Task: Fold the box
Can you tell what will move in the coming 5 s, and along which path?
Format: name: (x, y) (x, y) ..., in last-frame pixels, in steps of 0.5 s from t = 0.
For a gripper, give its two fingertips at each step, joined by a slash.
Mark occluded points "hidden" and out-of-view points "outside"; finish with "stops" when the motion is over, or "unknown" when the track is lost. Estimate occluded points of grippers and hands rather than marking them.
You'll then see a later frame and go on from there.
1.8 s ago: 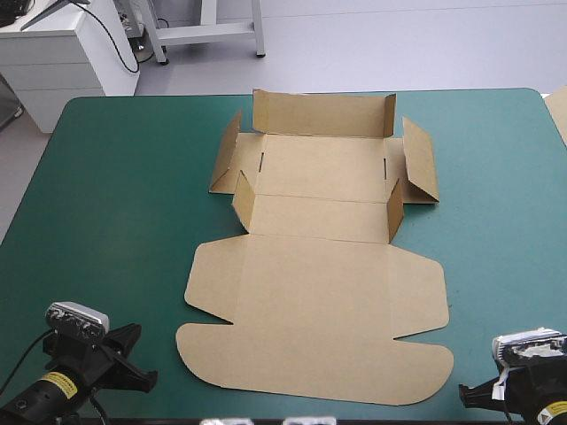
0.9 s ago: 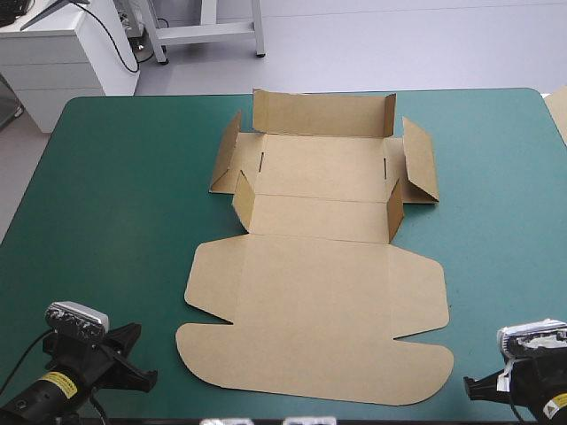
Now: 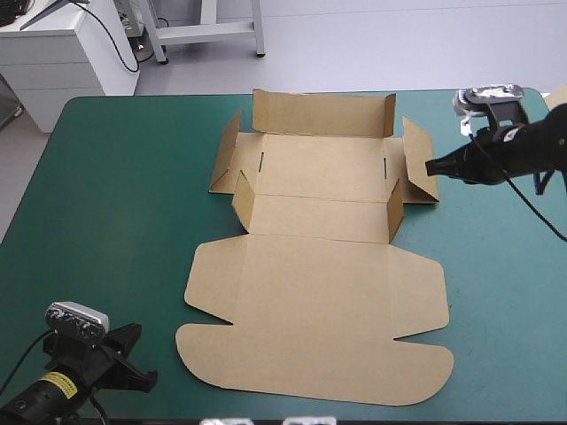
brown cardboard box: (320, 251) (320, 251) (320, 251) (320, 253) (324, 259) (333, 268) (292, 273) (262, 291) (265, 287) stops
right gripper: (455, 174)/(488, 169) (404, 181)/(430, 179) (391, 199)/(415, 194) (383, 213)/(403, 207) (388, 208)/(394, 205) (372, 193)/(378, 189) (317, 188)/(321, 183) (275, 211)/(276, 205) (274, 208)/(276, 202) (274, 210)/(277, 197) (279, 204)/(285, 182)

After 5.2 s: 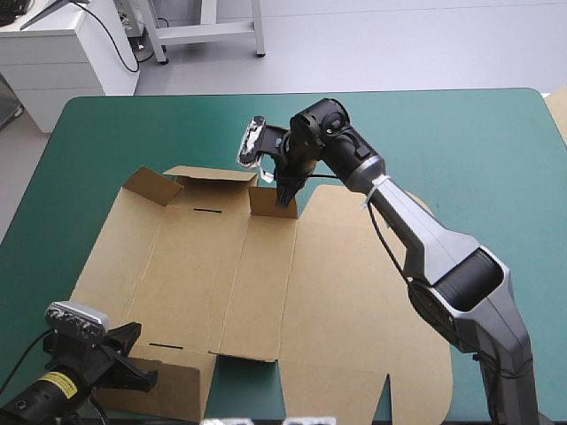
left gripper: (124, 344)/(145, 377) (124, 344)/(145, 377) (123, 342)/(143, 377) (121, 341)/(140, 377) (107, 290)/(125, 320) (90, 259)/(107, 282) (74, 248)/(89, 263) (64, 246)/(77, 261) (62, 247)/(71, 264) (81, 263)/(82, 283) (111, 277)/(106, 293)
right gripper: (282, 200)/(289, 175) (371, 129)/(399, 106) (429, 209)/(458, 187) (487, 292)/(516, 272) (478, 290)/(507, 269) (470, 290)/(499, 268) (465, 291)/(493, 268) (462, 290)/(490, 268) stops

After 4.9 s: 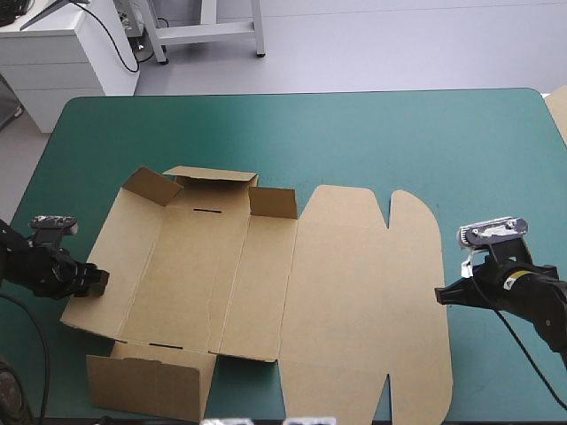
brown cardboard box: (267, 288) (268, 288) (268, 288) (268, 290) (292, 291) (315, 283) (334, 276) (352, 278) (368, 281) stops
left gripper: (106, 274)/(101, 292) (129, 287)/(125, 295) (123, 284)/(120, 293) (121, 285)/(119, 293) (155, 240)/(156, 246) (208, 188)/(211, 192) (261, 156)/(264, 160) (301, 159)/(302, 164) (328, 166)/(328, 171) (333, 166)/(333, 172) (334, 166)/(333, 174)
right gripper: (460, 290)/(488, 268) (460, 287)/(488, 266) (460, 288)/(488, 266) (460, 289)/(488, 268) (460, 290)/(488, 268) (460, 289)/(488, 268) (460, 288)/(488, 267) (460, 286)/(488, 266) (463, 283)/(492, 263) (478, 256)/(511, 241) (479, 212)/(513, 200)

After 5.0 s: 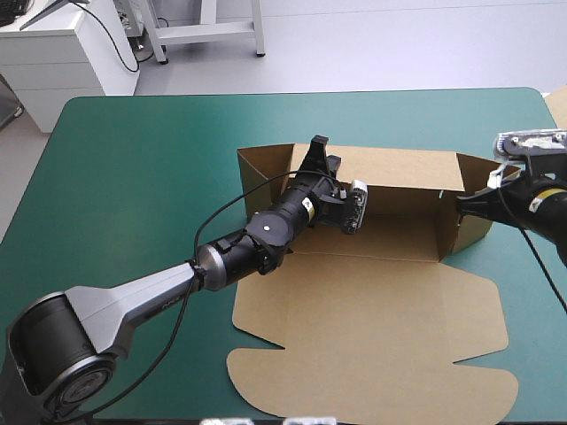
right gripper: (479, 208)/(513, 197) (469, 152)/(504, 147) (474, 158)/(503, 157) (462, 191)/(489, 187) (453, 217)/(481, 208) (447, 239)/(474, 224) (447, 245)/(465, 223) (446, 241)/(463, 220) (439, 236)/(459, 219) (431, 226)/(447, 218) (429, 221)/(442, 217)

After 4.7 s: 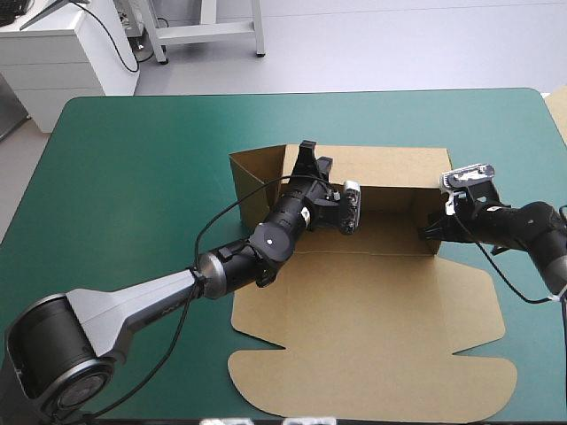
brown cardboard box: (362, 280) (366, 281) (370, 282) (373, 282) (371, 282) (358, 283) (354, 277) (342, 262) stops
left gripper: (326, 162)/(325, 174) (333, 166)/(331, 182) (340, 169)/(336, 191) (327, 163)/(326, 194) (241, 126)/(262, 174) (120, 159)/(149, 177) (105, 178)/(133, 189) (108, 186)/(137, 199) (108, 188)/(137, 202) stops
right gripper: (428, 221)/(441, 218) (430, 220)/(442, 217) (431, 219)/(442, 215) (432, 217)/(443, 213) (432, 211)/(445, 208) (409, 207)/(421, 204) (399, 198)/(411, 195) (396, 188)/(406, 186) (397, 175)/(412, 171) (400, 161)/(421, 156) (391, 185)/(407, 179)

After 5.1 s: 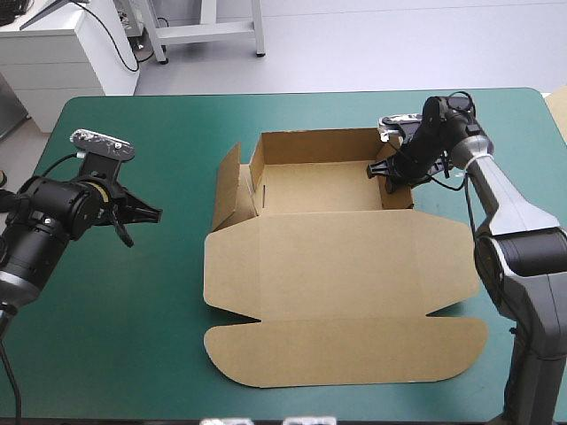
brown cardboard box: (340, 259) (344, 247) (348, 234) (353, 221) (344, 223) (335, 225) (335, 227) (322, 233) (298, 239) (274, 247) (277, 246)
left gripper: (108, 191)/(136, 206) (137, 179)/(156, 192) (166, 168)/(175, 177) (195, 156)/(195, 163) (210, 158)/(210, 166) (225, 160)/(225, 168) (227, 158)/(227, 166) (228, 165)/(228, 174) (209, 182)/(205, 192) (180, 189)/(168, 199) (183, 182)/(170, 191)
right gripper: (389, 189)/(405, 183) (400, 171)/(415, 166) (412, 152)/(425, 148) (423, 134)/(435, 131) (411, 134)/(423, 131) (398, 134)/(411, 131) (392, 138)/(403, 135) (374, 143)/(386, 139) (339, 150)/(350, 147) (316, 159)/(327, 156) (325, 160)/(337, 157)

